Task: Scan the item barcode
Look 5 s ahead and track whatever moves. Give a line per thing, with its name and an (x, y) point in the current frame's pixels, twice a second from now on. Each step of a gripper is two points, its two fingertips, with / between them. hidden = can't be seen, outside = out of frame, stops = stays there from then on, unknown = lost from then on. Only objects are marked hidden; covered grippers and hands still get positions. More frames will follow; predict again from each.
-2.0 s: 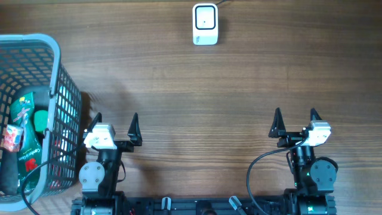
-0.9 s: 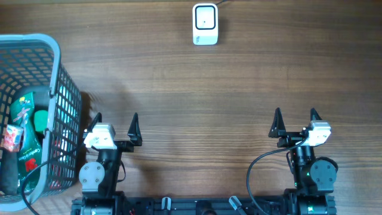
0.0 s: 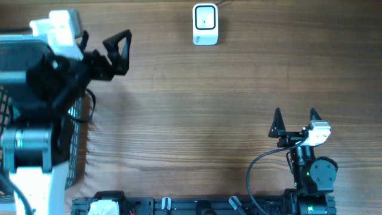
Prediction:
small red and white packet: hidden (12, 138) (12, 138) hidden hidden hidden hidden (134, 79) (211, 113) hidden hidden
jar with green lid: hidden (42, 121) (44, 119) (47, 115) (49, 115) (51, 115) (53, 115) hidden (56, 114) stops
large green glove bag: hidden (27, 142) (29, 139) (31, 136) (31, 137) stops
robot's left gripper: (91, 34)/(129, 37) outside (5, 164)/(15, 133) (17, 158)/(28, 129) (23, 143)/(31, 115) (19, 138)/(22, 126) outside (162, 83)/(162, 83) (200, 110)/(225, 117) (214, 97)/(216, 98) (211, 109)/(211, 109)

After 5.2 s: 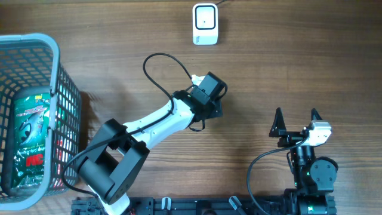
jar with green lid: (56, 114) (56, 114) (56, 114) hidden hidden hidden hidden (74, 64) (194, 74) (225, 89) (229, 91)
robot's left gripper: (212, 108)/(212, 108) (210, 108)/(210, 108) (172, 36)/(212, 30) outside (46, 132)/(50, 102) (59, 138)/(63, 113) (36, 114)/(40, 98) (76, 58)/(84, 41) (197, 77)/(212, 72) (219, 84)/(233, 83) (215, 90)/(242, 92)

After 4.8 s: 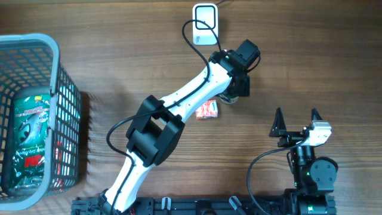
light teal packet: hidden hidden hidden hidden hidden hidden hidden hidden hidden (110, 80) (170, 91)
robot's left gripper: (223, 90)/(243, 91) (177, 44)/(213, 42) (24, 108)/(32, 66) outside outside outside (68, 120)/(63, 93) (72, 113)/(73, 95) (31, 89)/(31, 89) (125, 94)/(125, 94) (179, 99)/(180, 99)

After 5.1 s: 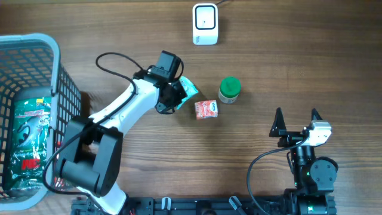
light teal packet: (181, 94) (190, 97) (195, 99) stops
large green glove bag: (30, 143) (30, 143) (30, 143) (30, 143) (30, 143) (29, 143) (11, 116) (9, 67) (114, 70) (170, 103) (175, 109)
robot's left gripper: (178, 100)/(178, 100) (170, 103)/(196, 89) (23, 125)/(36, 86) (7, 142)/outside (47, 141)/(30, 119) (41, 138)/(41, 138) (16, 132)/(16, 132) (10, 102)/(10, 102) (141, 77)/(141, 77) (163, 115)/(163, 115) (110, 78)/(144, 57)

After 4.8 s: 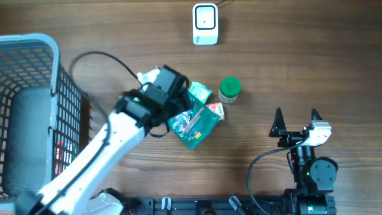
red stick sachet: (58, 164) (58, 164) (58, 164) hidden hidden (136, 88) (141, 96) (149, 110) (157, 123) (159, 126) (159, 126)
robot's left gripper: (156, 114)/(185, 102) outside (43, 155)/(50, 127) (60, 152)/(60, 146) (35, 139)/(35, 139) (69, 81)/(69, 81) (161, 108)/(161, 108) (122, 94)/(149, 69) (47, 132)/(67, 95) (17, 154)/(6, 119) (65, 165)/(74, 138)

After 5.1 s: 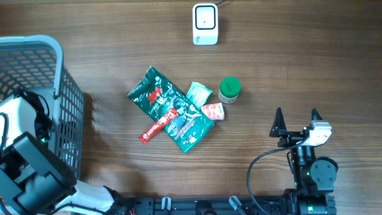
slim green and white box: hidden hidden hidden (52, 149) hidden hidden (17, 112) (106, 111) (235, 111) (237, 121) (240, 121)
robot's left gripper: (67, 168)/(76, 141) (72, 168)/(77, 155) (58, 149)/(58, 148) (28, 147)/(38, 122) (47, 163)/(62, 136) (50, 159)/(59, 144) (50, 151)/(51, 149) (68, 61)/(71, 59) (240, 107)/(243, 108) (208, 78)/(241, 84) outside

